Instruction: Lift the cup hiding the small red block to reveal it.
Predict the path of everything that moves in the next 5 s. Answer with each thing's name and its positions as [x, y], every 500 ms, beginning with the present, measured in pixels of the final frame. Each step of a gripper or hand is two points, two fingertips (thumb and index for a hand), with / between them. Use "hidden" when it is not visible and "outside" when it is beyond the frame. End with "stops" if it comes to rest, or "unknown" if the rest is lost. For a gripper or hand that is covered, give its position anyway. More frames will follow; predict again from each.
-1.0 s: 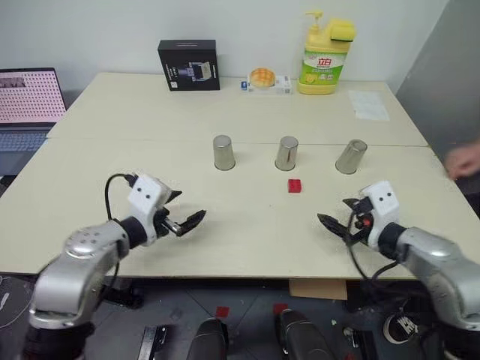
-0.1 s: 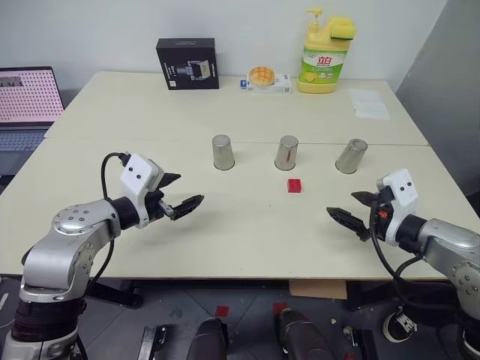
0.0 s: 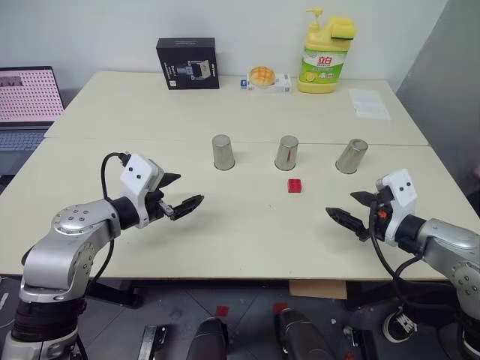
steel cup: [287, 153] [287, 153] [287, 152] [289, 159] [227, 146] [224, 151] [229, 151] [232, 151] [233, 149] [223, 144] [185, 144]
steel cup: [223, 152] [223, 152] [223, 152] [236, 153] [296, 158] [275, 151] [281, 151] stops
small red block: [294, 185] [294, 185] [294, 185] hidden hidden hidden hidden hidden hidden hidden [233, 156]
left gripper: [181, 175]/[204, 196] [187, 179]/[209, 202] [187, 180]/[209, 202] [185, 182]/[207, 204] [181, 181]/[203, 202] [171, 180]/[194, 201] [189, 158]/[215, 175] [221, 153]/[244, 156] [223, 148]/[243, 151] [214, 144]/[232, 147] [175, 144]/[194, 146]
right gripper: [350, 193]/[325, 208] [350, 193]/[325, 207] [350, 192]/[325, 205] [349, 191]/[323, 205] [346, 191]/[320, 204] [342, 187]/[317, 202] [323, 180]/[300, 200] [299, 169]/[276, 195] [298, 169]/[273, 193] [296, 165]/[271, 188] [292, 167]/[267, 189]
human hand on the left: outside [389, 114]/[379, 110] [296, 158]/[275, 157] [299, 166]/[277, 164] [237, 155]/[217, 148] [257, 142]/[239, 137] outside outside outside outside outside
human hand on the right: outside outside outside [268, 137]/[249, 137] [306, 157]/[284, 160] [296, 157]/[278, 163] [467, 175]/[460, 166] outside outside [470, 150]/[459, 143] [473, 148]/[464, 141]

